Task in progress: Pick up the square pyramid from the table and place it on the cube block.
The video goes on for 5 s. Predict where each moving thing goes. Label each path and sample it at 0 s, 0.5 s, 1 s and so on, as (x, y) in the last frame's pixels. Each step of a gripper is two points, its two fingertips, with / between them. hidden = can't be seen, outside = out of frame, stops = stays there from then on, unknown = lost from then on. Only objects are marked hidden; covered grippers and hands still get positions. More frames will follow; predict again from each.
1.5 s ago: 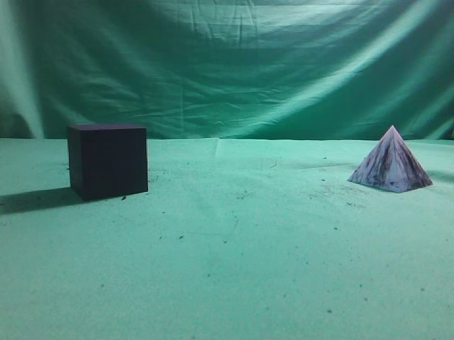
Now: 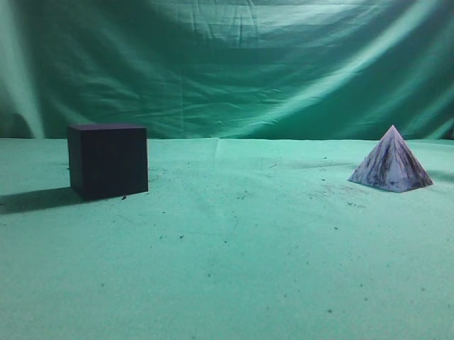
marbled white pyramid: (391, 166) (391, 166) (391, 166) (388, 166) (378, 151) (246, 58) (168, 47) (134, 80) (111, 103) stops
black robot gripper: outside outside (377, 133)/(444, 119) (367, 178)/(422, 161) (363, 172)/(403, 159) (231, 74)/(273, 68) outside outside outside outside outside

